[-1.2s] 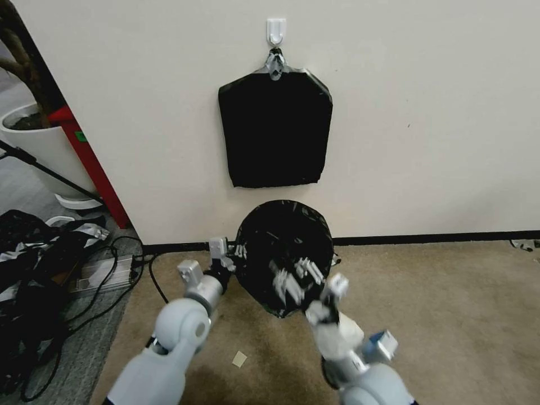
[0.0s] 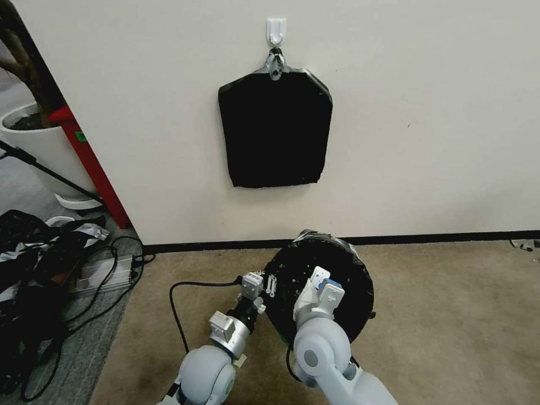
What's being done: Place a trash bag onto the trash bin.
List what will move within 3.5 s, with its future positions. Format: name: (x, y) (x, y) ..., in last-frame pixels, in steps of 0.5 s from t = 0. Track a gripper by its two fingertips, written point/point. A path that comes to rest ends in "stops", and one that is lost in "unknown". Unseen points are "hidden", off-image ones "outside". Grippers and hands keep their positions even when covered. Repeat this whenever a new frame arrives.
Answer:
trash bin lined with black bag: (318, 291) (321, 292) (312, 289) (289, 297) (270, 307) stops
robot's left gripper: (279, 258)/(280, 258) (280, 257)/(281, 258) (278, 257)/(279, 257) (235, 265)/(236, 265) (228, 288)/(235, 287) (199, 237)/(227, 235) (189, 208)/(225, 209) (189, 208)/(225, 210)
robot's right gripper: (299, 273)/(299, 273) (313, 273)/(313, 273) (323, 268)/(323, 268) (317, 253)/(304, 254) (340, 235)/(301, 238) (368, 216)/(324, 218) (423, 215)/(375, 212) (421, 216)/(374, 212)

